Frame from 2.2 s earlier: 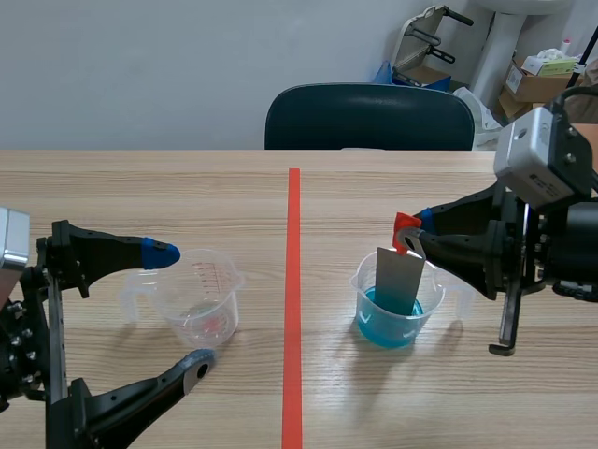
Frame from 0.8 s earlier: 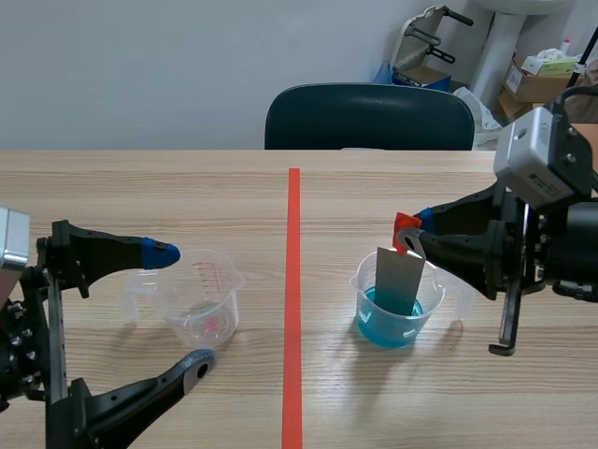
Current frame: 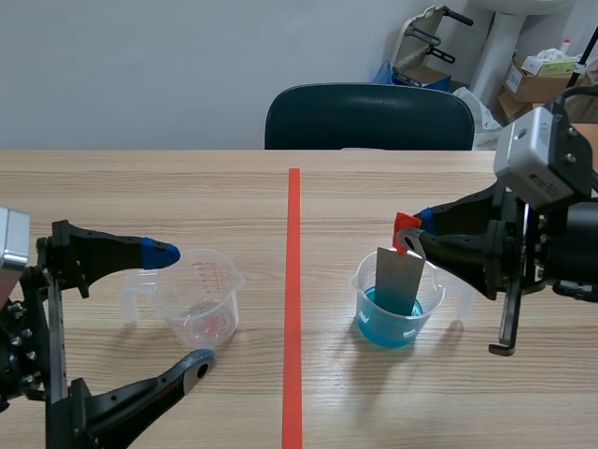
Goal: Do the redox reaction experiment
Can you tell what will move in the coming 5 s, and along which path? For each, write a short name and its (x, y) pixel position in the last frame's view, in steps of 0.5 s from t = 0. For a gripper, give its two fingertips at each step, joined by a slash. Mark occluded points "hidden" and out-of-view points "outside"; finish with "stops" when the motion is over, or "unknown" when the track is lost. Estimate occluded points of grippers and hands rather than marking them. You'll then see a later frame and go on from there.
metal plate with red tape tab: (399, 272) (399, 272) (400, 257) (400, 243) (405, 225) (415, 202) (421, 174) (426, 150) stops
robot's right gripper: (408, 230)/(408, 229) (408, 230)/(408, 229) (408, 228)/(409, 227) (417, 182)/(417, 180) (423, 148)/(423, 146) (429, 127)/(430, 125) (443, 60)/(444, 59) (443, 54)/(443, 52) stops

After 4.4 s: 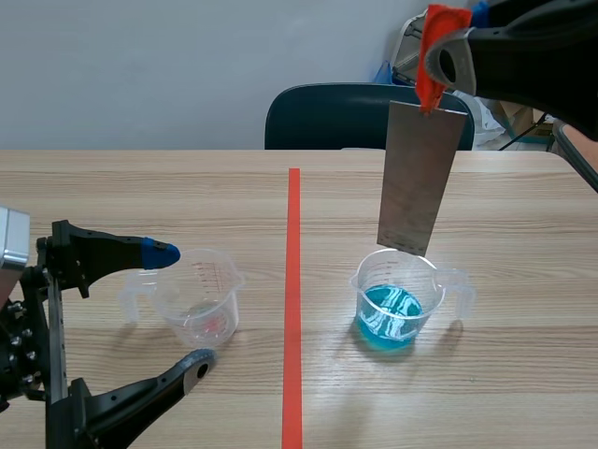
robot's left gripper: (171, 259)/(206, 344) (171, 259)/(206, 344) (171, 259)/(206, 344) (171, 259)/(206, 344) (171, 259)/(206, 344) (172, 263)/(207, 349) (186, 299)/(186, 299) (228, 236)/(228, 236) (296, 248)/(296, 248) (335, 265)/(335, 265) (350, 263)/(350, 263)

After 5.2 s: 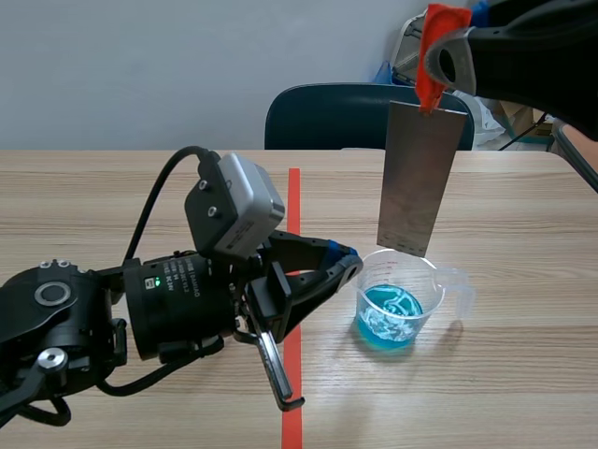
robot's left gripper: (351, 259)/(351, 259) (351, 260)/(351, 260) (340, 262)/(340, 262) (231, 251)/(231, 251) (112, 217)/(128, 289) (42, 194)/(64, 291) outside stops

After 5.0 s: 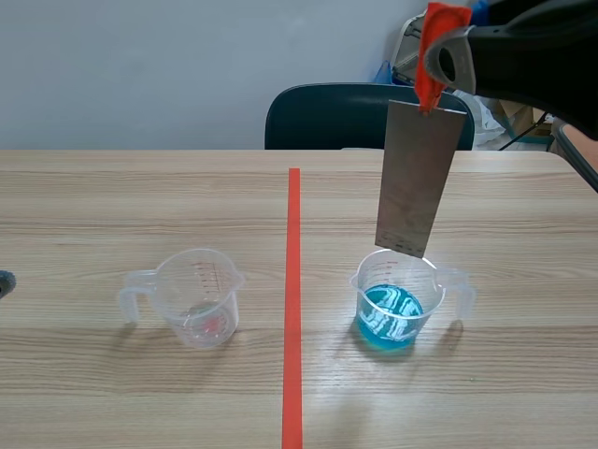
metal plate with red tape tab: (422, 150) (422, 150) (374, 138) (286, 126) (213, 116) (153, 125) (125, 145) (126, 150) stops
robot's left gripper: outside outside outside/(1, 268) outside/(2, 271) outside outside outside outside outside outside outside
robot's right gripper: (442, 53)/(443, 51) (442, 53)/(443, 51) (397, 34)/(398, 32) (289, 3)/(289, 1) outside (119, 10)/(120, 9) (87, 24)/(88, 22) (82, 42)/(83, 40) (86, 47)/(87, 46) stops

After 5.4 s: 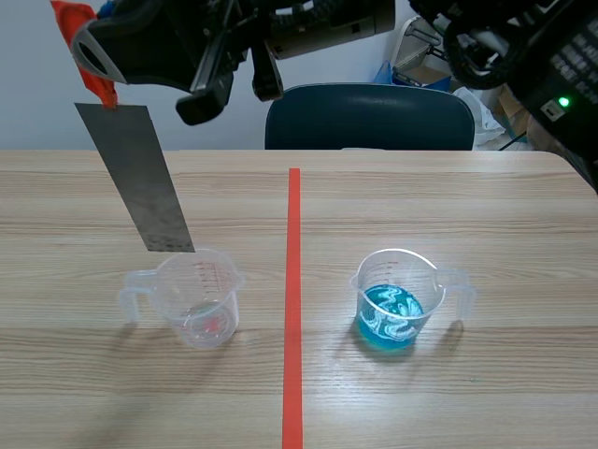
metal plate with red tape tab: (129, 150) (134, 153) (138, 156) (148, 165) (176, 192) (186, 224) (182, 249) (181, 261) (181, 261) (166, 282) (166, 282)
robot's right gripper: (87, 46)/(89, 44) (87, 46)/(89, 44) (87, 46)/(89, 44) (112, 60)/(114, 59) (148, 103)/(149, 102) (162, 156)/(163, 155) (149, 194)/(150, 193) (154, 215)/(155, 213) (154, 215)/(155, 213) (136, 261)/(174, 184) (136, 263)/(175, 186)

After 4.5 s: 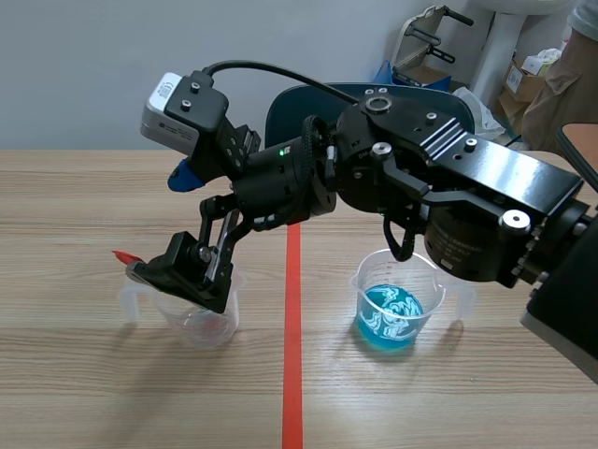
metal plate with red tape tab: (166, 282) (166, 282) (165, 282) (165, 283) (165, 283) (164, 286) (161, 296) (158, 306) stops
robot's right gripper: (136, 261)/(174, 184) (136, 263)/(175, 186) (136, 263)/(175, 186) (136, 263)/(175, 186) (136, 263)/(175, 186) (136, 263)/(175, 186) (136, 263)/(175, 186) (98, 214)/(151, 129) (174, 179)/(240, 108) (303, 190)/(382, 121) (385, 237)/(471, 157)

